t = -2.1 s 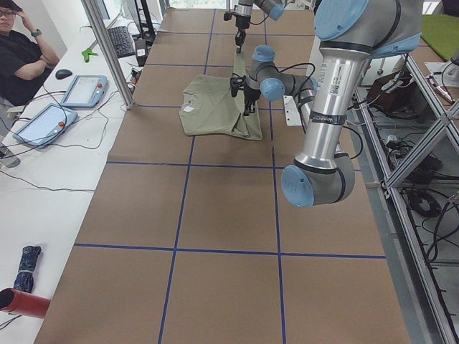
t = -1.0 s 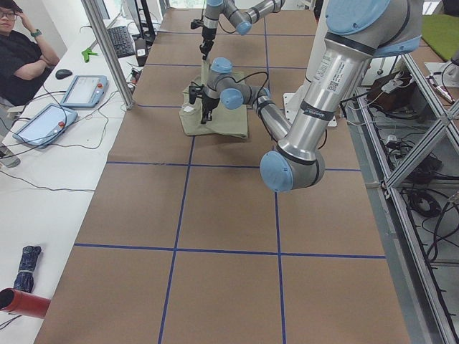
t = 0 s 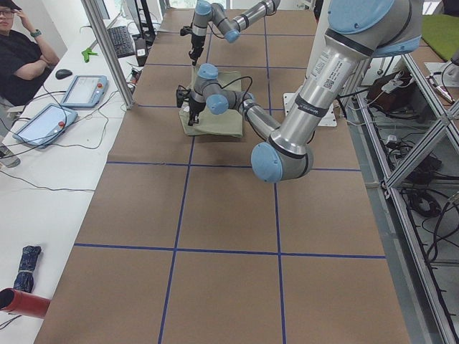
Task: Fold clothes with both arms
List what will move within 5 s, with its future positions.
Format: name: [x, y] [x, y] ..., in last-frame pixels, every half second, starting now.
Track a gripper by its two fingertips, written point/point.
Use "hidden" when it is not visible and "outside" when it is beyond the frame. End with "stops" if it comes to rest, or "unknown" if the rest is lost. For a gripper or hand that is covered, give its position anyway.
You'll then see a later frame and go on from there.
robot's left gripper: [190, 125]/[190, 125] [188, 128]/[188, 127] [186, 128]/[186, 128] [184, 128]/[183, 128] [182, 128]/[182, 127] [182, 130]/[182, 127] [183, 132]/[182, 119] [184, 130]/[182, 117] stops
robot's right gripper: [195, 66]/[195, 66] [193, 66]/[194, 66] [192, 65]/[192, 65] [190, 66]/[191, 66] [190, 66]/[191, 66] [190, 68]/[191, 67] [192, 67]/[197, 62] [218, 66]/[222, 61] [230, 76]/[232, 70] [232, 78]/[233, 76] [237, 74]/[237, 74]

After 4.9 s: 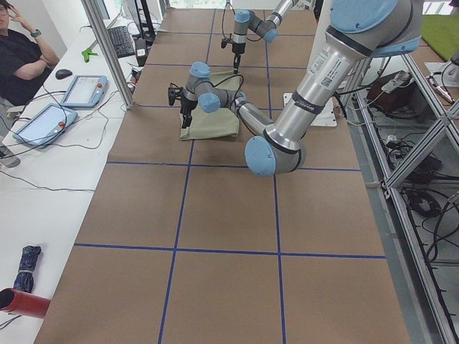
olive green shirt: [211, 107] [227, 99] [243, 92] [248, 92] [252, 91] [252, 91] [252, 91] [251, 91] [245, 94] [239, 97] [231, 100]
robot's left gripper: [184, 128]/[182, 115] [184, 129]/[183, 116] [184, 131]/[183, 117] [186, 129]/[185, 115] [213, 124]/[211, 110] [244, 121]/[239, 108] [250, 125]/[244, 112] [250, 125]/[246, 116] [249, 120]/[249, 119] [228, 123]/[228, 122] [200, 122]/[200, 121]
robot's right gripper: [236, 74]/[236, 74] [256, 72]/[256, 72] [287, 74]/[287, 74] [295, 75]/[294, 73] [270, 70]/[270, 66] [254, 62]/[256, 60] [252, 62]/[254, 60] [252, 62]/[254, 60] [252, 62]/[254, 59] stops

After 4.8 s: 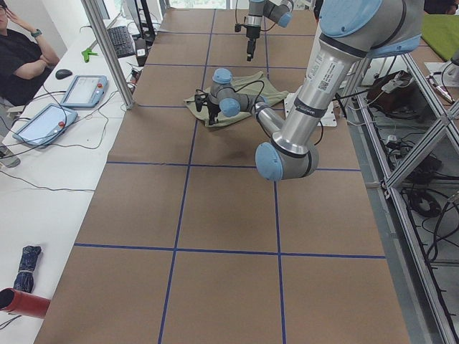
olive green shirt: [235, 99] [224, 101] [218, 102] [216, 102] stops
robot's left gripper: [210, 124]/[210, 123] [187, 116]/[187, 115] [175, 111]/[175, 110] [173, 111]/[173, 110] [170, 113]/[171, 104] [177, 123]/[180, 109] [187, 117]/[190, 102] [189, 116]/[192, 101] stops
robot's right gripper: [249, 62]/[251, 60] [248, 62]/[250, 59] [247, 62]/[250, 59] [247, 62]/[250, 59] [244, 65]/[247, 62] [242, 75]/[243, 67] [246, 89]/[245, 79] [253, 94]/[251, 84] [256, 94]/[254, 83] [257, 93]/[255, 82] [255, 89]/[254, 78]

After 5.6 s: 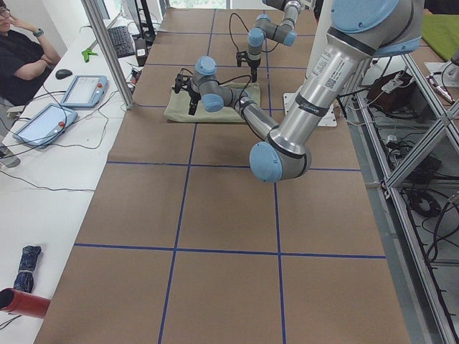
robot's right gripper: [254, 83]/[253, 71] [242, 84]/[240, 73] [227, 89]/[226, 78] [226, 89]/[225, 78] [225, 84]/[224, 72] [224, 80]/[222, 69] [212, 88]/[210, 76] [196, 90]/[194, 79] [189, 91]/[187, 80] [187, 89]/[185, 77] [184, 83]/[182, 72]

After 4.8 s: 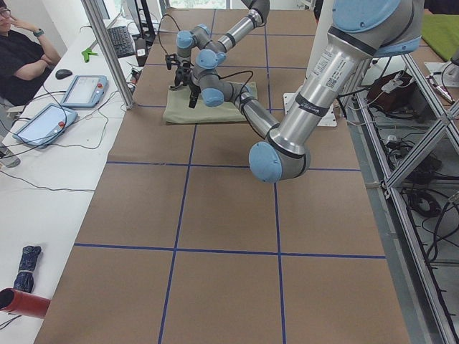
robot's left gripper: [191, 107]/[194, 91] [191, 106]/[194, 91] [203, 109]/[204, 93] [236, 112]/[231, 97] [254, 117]/[246, 105] [260, 119]/[252, 108] [258, 120]/[252, 111] [257, 118]/[253, 113] [255, 116]/[255, 115] [257, 112]/[256, 111] [258, 110]/[258, 109]
robot's right gripper: [186, 86]/[183, 75] [183, 80]/[180, 69] [190, 74]/[188, 64] [212, 68]/[210, 61] [219, 69]/[218, 63] [220, 70]/[219, 63] [220, 70]/[219, 63] [220, 70]/[219, 63] [220, 70]/[219, 63] [229, 75]/[230, 68] [249, 86]/[252, 79]

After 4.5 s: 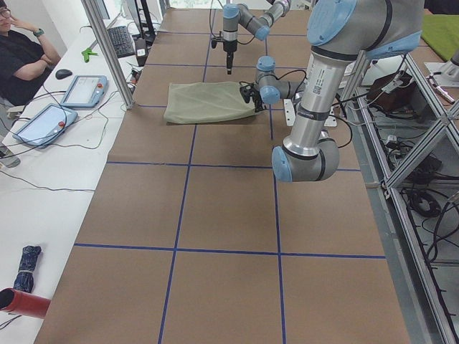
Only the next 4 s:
robot's right gripper: [230, 75]/[231, 69] [249, 87]/[253, 79] [256, 91]/[262, 83] [255, 93]/[261, 85] [255, 93]/[262, 85] [256, 94]/[262, 86] [257, 94]/[262, 86] [258, 94]/[261, 90] [257, 92]/[258, 91]

